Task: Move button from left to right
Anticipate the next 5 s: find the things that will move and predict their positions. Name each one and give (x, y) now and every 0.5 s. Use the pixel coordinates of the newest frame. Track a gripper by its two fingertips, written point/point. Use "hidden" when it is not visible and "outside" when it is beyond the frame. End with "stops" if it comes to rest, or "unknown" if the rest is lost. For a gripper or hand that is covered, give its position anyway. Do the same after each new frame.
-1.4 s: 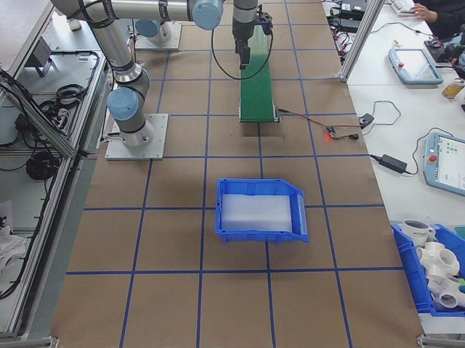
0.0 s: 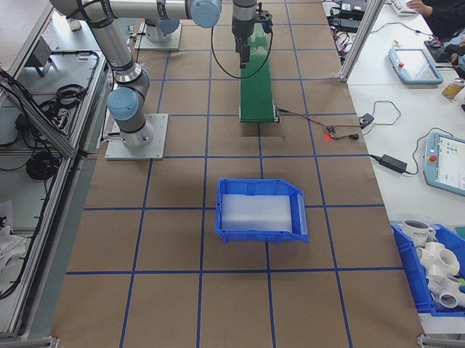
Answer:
robot's left gripper: outside outside outside outside outside outside/(243, 0) (242, 0)/(242, 0) outside outside outside (260, 4)/(260, 4)

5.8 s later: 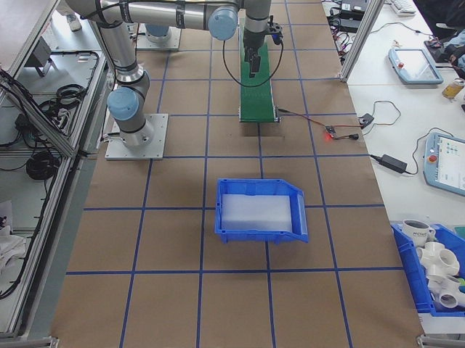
robot's left gripper: (256, 16)/(256, 18) (256, 12)/(256, 21) (256, 7)/(256, 16) outside/(254, 0) outside outside stops
robot's right gripper: (248, 63)/(252, 78) (250, 65)/(254, 79) (250, 66)/(254, 80) (254, 68)/(258, 82) (260, 76)/(264, 91) (264, 81)/(266, 96) (265, 83)/(266, 98) (263, 82)/(264, 97) (263, 79)/(262, 94) (266, 72)/(264, 88) (268, 71)/(265, 87)

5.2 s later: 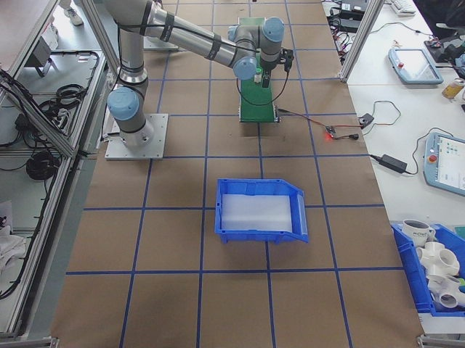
green-capped push button: (258, 75) (258, 83) (258, 91) (263, 100) (271, 112) (264, 151) (258, 185) (254, 215) stops
robot's left gripper: outside/(256, 2) outside/(257, 0) outside outside outside outside stops
robot's right gripper: (268, 70)/(266, 87) (268, 71)/(266, 87) (261, 91)/(260, 94) (259, 101)/(259, 101) (271, 113)/(271, 113) (265, 151)/(265, 151) (257, 200)/(257, 200) (246, 214)/(263, 220) (245, 211)/(268, 217) (245, 196)/(269, 203) (245, 134)/(264, 148)

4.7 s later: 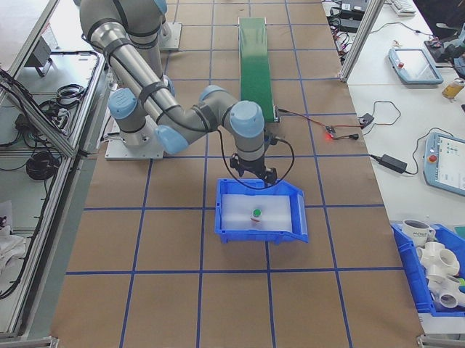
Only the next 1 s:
robot's right gripper: (243, 176)/(266, 186) (251, 110)/(268, 125) (257, 61)/(265, 75)

